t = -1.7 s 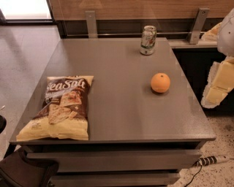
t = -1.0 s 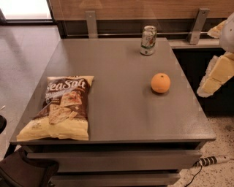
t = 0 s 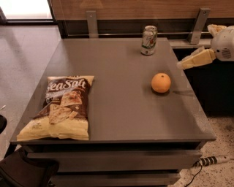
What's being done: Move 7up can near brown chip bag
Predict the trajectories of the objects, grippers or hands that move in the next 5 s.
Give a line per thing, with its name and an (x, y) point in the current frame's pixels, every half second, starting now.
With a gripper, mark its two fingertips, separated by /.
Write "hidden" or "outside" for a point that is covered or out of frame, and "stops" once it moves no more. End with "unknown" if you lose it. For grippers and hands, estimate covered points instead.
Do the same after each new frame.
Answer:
robot gripper with yellow fingers: (179, 66)/(209, 28) (171, 53)/(202, 22) (167, 49)/(198, 20) (161, 50)/(193, 23) (150, 52)/(181, 27) (144, 52)/(175, 31) (140, 51)/(169, 31) (137, 49)/(165, 31) (135, 47)/(162, 31) (134, 44)/(160, 27) (135, 40)/(153, 28)

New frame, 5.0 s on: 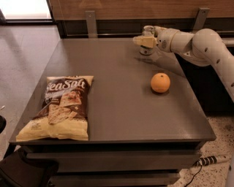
silver and green 7up can: (148, 40) (143, 41) (141, 41) (140, 42) (142, 39) (144, 34) (148, 33) (149, 38) (144, 51) (136, 75) (128, 98)
robot gripper with yellow fingers: (135, 40)/(153, 28) (135, 38)/(146, 29) (135, 37)/(144, 30) (135, 37)/(143, 30) (136, 35)/(144, 27) (139, 30)/(147, 22) (142, 28)/(151, 18) (143, 34)/(152, 22) (136, 49)/(147, 35) (127, 75)/(138, 58) (118, 100)/(130, 81)

